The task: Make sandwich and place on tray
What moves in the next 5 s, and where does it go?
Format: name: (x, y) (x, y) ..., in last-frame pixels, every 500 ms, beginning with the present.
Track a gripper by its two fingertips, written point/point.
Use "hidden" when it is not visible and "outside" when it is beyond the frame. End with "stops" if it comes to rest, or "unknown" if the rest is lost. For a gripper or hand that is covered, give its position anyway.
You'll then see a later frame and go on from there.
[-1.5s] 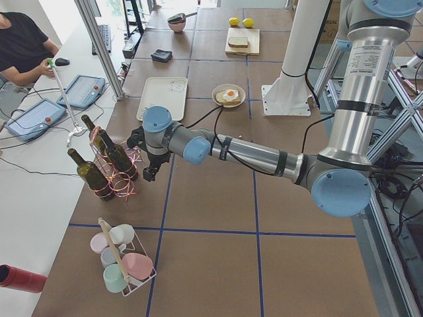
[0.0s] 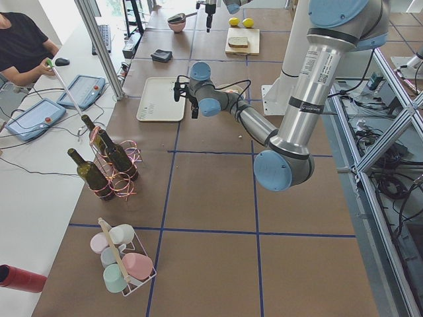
plain bread slice: (238, 42) (238, 42) (238, 42) (238, 42) (238, 42) (238, 43) (238, 44) (237, 45) (232, 40) (226, 36) (215, 34)
reacher stick with green handle: (69, 94) (67, 96) (67, 95) (68, 94) (70, 92) (74, 89) stops
robot's left gripper: (193, 117)/(194, 102) (201, 111)/(201, 96) (202, 110)/(202, 94) (202, 110)/(201, 95) (202, 111)/(201, 96) (202, 112)/(201, 97) (202, 112)/(201, 97) (201, 113)/(200, 98) (200, 114)/(199, 99) stops
robot's right gripper: (210, 32)/(211, 28) (225, 39)/(227, 34) (236, 38)/(237, 33) (239, 39)/(239, 34) (240, 40)/(240, 36) (240, 40)/(240, 39) (239, 40)/(239, 40) (239, 40)/(239, 40) (236, 35)/(236, 35) (229, 26)/(229, 26) (219, 24)/(219, 24)

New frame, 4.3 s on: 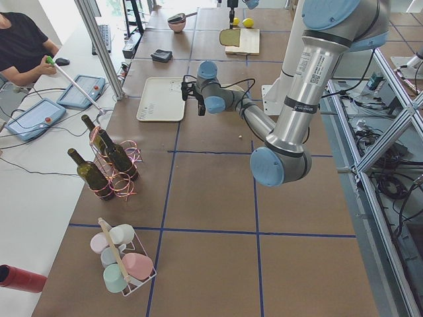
plain bread slice: (230, 38) (222, 33) (208, 36) (214, 55) (224, 78) (225, 84) (225, 87) (225, 91) stops
robot's left gripper: (200, 115)/(199, 100) (200, 116)/(199, 101) (199, 116)/(199, 101) (199, 116)/(198, 101) (200, 115)/(199, 100) (200, 114)/(199, 100) (200, 114)/(199, 99) (199, 113)/(198, 98) (199, 112)/(198, 97) (211, 111)/(209, 97) (227, 111)/(225, 101)
robot's right gripper: (233, 30)/(233, 30) (225, 25)/(225, 25) (211, 26)/(211, 26) (210, 46)/(210, 46) (227, 75)/(227, 75) (234, 83)/(234, 83) (226, 82)/(226, 82) (224, 84)/(224, 83) (225, 80)/(226, 77) (218, 67)/(219, 61) (212, 57)/(212, 49)

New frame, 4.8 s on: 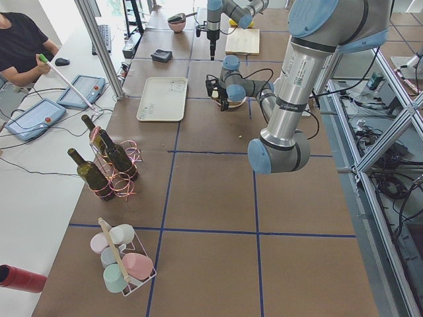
plain bread slice: (222, 92) (222, 92) (222, 92) (222, 92) (220, 90) (215, 83) (199, 80) (172, 82) (153, 89) stops
round cream plate: (229, 96) (229, 96) (229, 96) (229, 96) (226, 93) (221, 85) (205, 82) (179, 84) (160, 90) stops
bread slice with fried egg: (228, 96) (228, 96) (228, 96) (228, 96) (226, 93) (221, 87) (204, 84) (178, 85) (159, 92) stops
robot's left gripper: (222, 111)/(219, 100) (230, 111)/(228, 105) (231, 111)/(230, 107) (231, 111)/(230, 107) (233, 108)/(233, 107) (231, 97)/(231, 96) (212, 93)/(212, 92) (186, 95)/(186, 94) (173, 99)/(173, 98) (173, 101)/(172, 100) (176, 106)/(171, 97)
robot's right gripper: (214, 61)/(214, 53) (209, 51)/(209, 43) (208, 48)/(208, 41) (207, 47)/(208, 40) (207, 47)/(207, 39) (207, 39)/(205, 31) (209, 26)/(207, 19) (212, 17)/(209, 11) (210, 14)/(208, 8) stops

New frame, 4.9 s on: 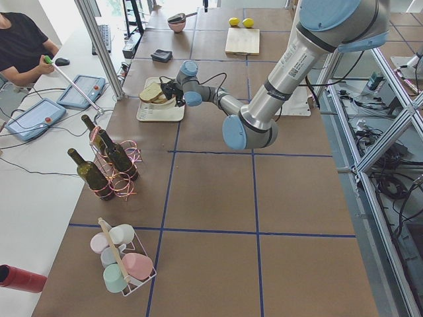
robot's left gripper: (176, 106)/(171, 97) (178, 112)/(176, 97) (171, 119)/(174, 106) (157, 135)/(166, 121) (155, 150)/(164, 134) (157, 178)/(165, 161) (156, 200)/(167, 181) (173, 220)/(183, 198) (181, 227)/(189, 204) (179, 225)/(188, 202) (178, 224)/(187, 201)
robot's right gripper: (208, 13)/(206, 6) (208, 12)/(206, 6) (208, 12)/(207, 6) (209, 11)/(208, 6) (209, 10)/(209, 5) (209, 9)/(209, 5) (211, 8)/(211, 4) (213, 8)/(214, 4) (215, 7)/(215, 4) (217, 5)/(218, 1) (216, 4)/(217, 0)

